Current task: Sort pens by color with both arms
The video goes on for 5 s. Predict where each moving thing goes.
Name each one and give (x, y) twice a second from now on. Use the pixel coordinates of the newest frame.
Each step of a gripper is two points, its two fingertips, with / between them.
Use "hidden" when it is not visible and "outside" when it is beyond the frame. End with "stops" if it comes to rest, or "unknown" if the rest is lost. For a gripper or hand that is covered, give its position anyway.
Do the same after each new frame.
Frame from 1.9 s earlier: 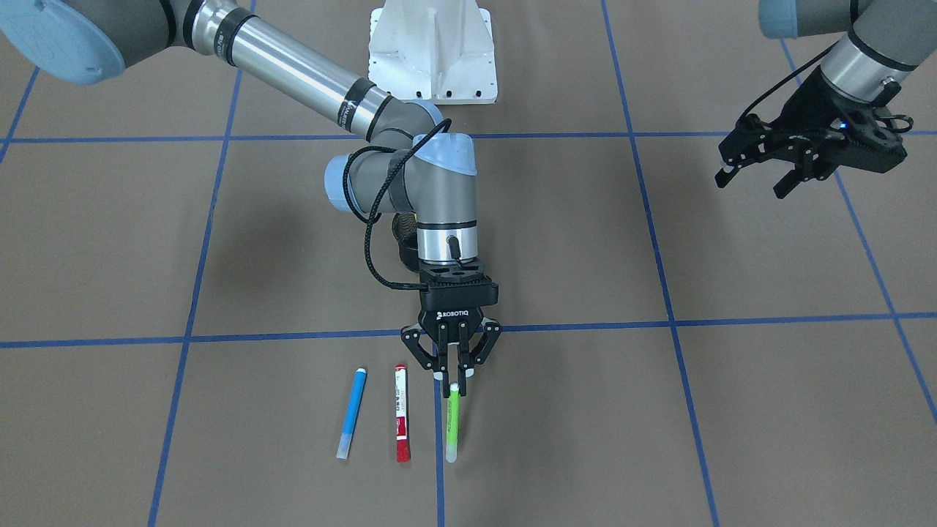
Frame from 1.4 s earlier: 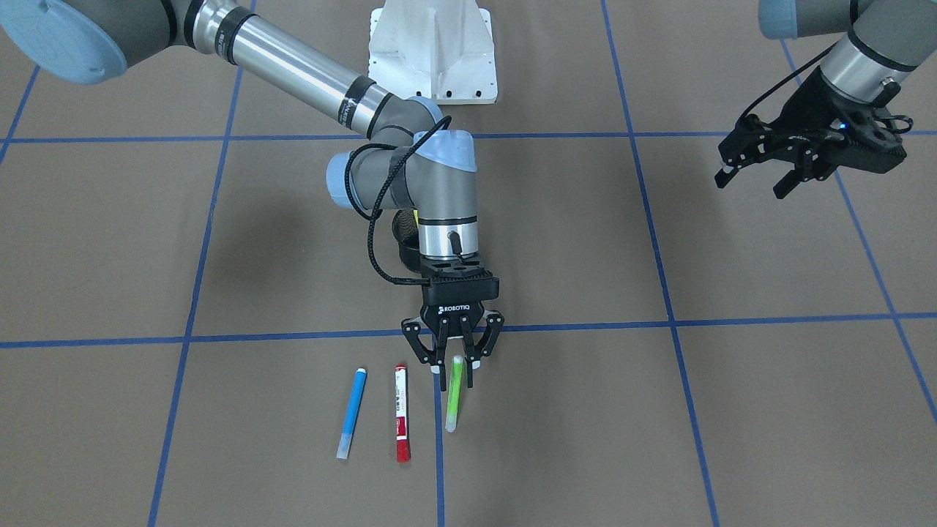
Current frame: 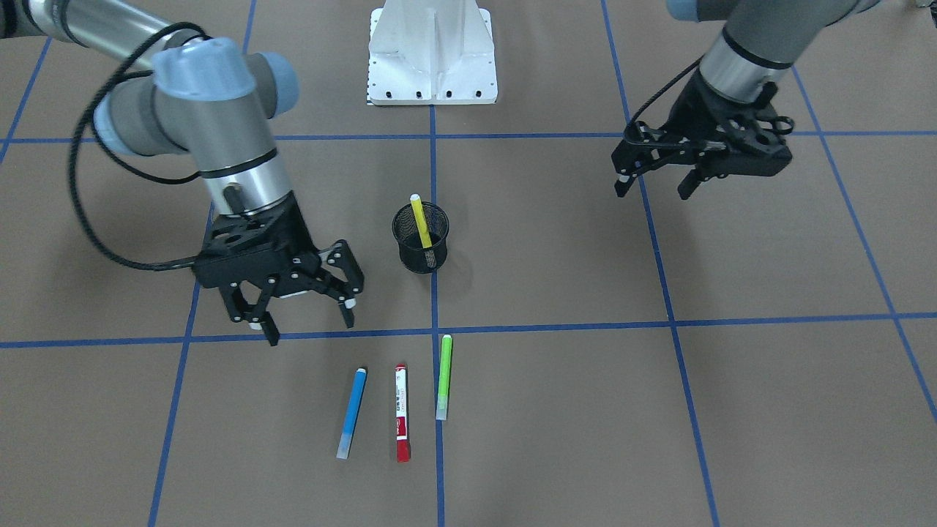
robot's left gripper: (648, 193)/(589, 192) (533, 204)/(472, 211) (458, 204)/(401, 216) (440, 198)/(389, 210) (434, 201)/(395, 210) (433, 202)/(397, 211) (431, 204)/(400, 212) (433, 206)/(406, 213) (430, 208)/(412, 212) (421, 203)/(411, 205) (413, 190)/(402, 191)
robot's right gripper: (298, 328)/(231, 344) (125, 322)/(60, 333) (81, 317)/(17, 325) (80, 319)/(17, 326) (81, 321)/(17, 327) (82, 322)/(18, 329) (82, 322)/(18, 329) (82, 322)/(18, 329) (82, 322)/(19, 329) (85, 324)/(21, 331) (89, 329)/(25, 336)

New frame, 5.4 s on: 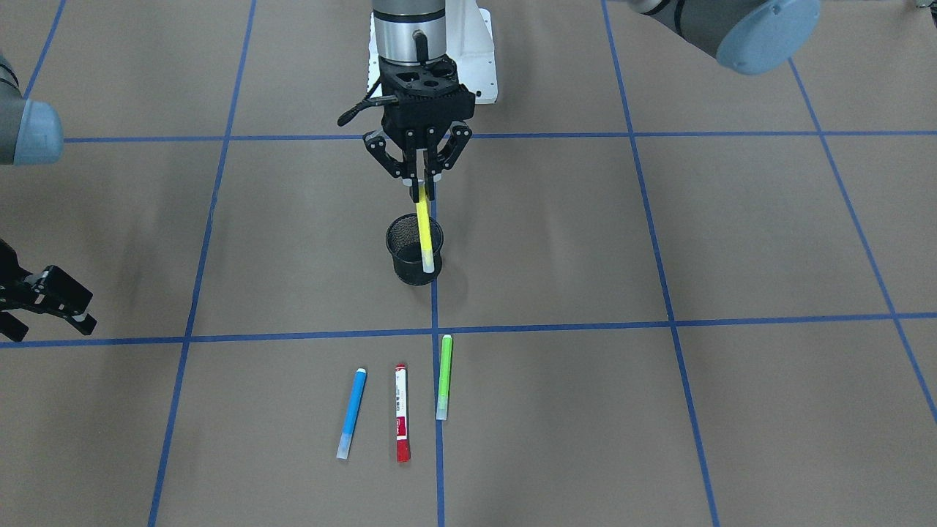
yellow marker: (425, 227) (451, 288) (478, 349) (504, 410) stops
robot's left gripper: (430, 200)/(419, 202) (483, 274)/(473, 276) (508, 371)/(499, 373) (513, 385)/(503, 388) (523, 366)/(477, 374) (622, 307)/(567, 310) (810, 253)/(747, 251) (908, 201)/(849, 192) outside/(913, 177) outside/(922, 176) outside/(921, 173)
robot's right gripper: (90, 330)/(26, 336) (95, 332)/(32, 337) (109, 337)/(49, 339) (116, 338)/(58, 338) (118, 338)/(60, 337) (123, 335)/(65, 335) (29, 326)/outside outside outside stops

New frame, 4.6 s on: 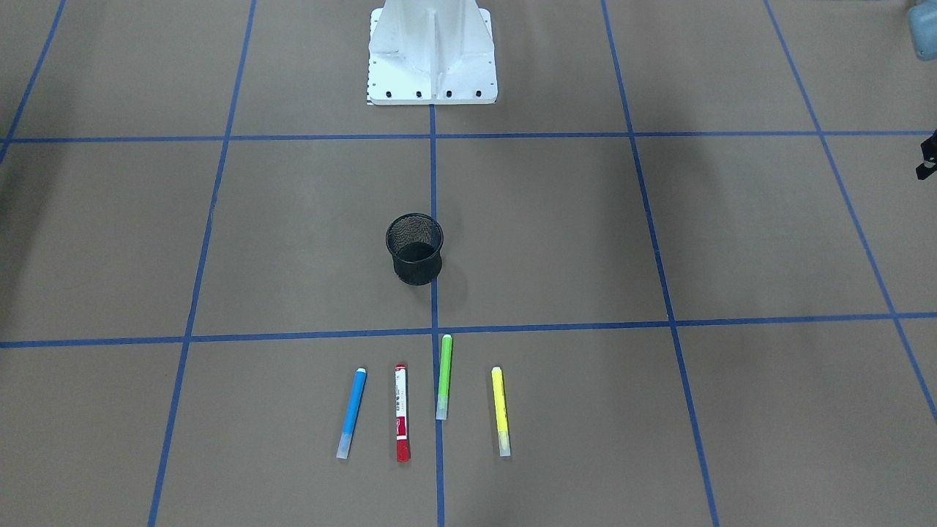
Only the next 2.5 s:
robot's left gripper: outside/(922, 176) outside/(921, 173) outside/(918, 171) outside/(914, 168) outside/(905, 162) outside/(898, 158)

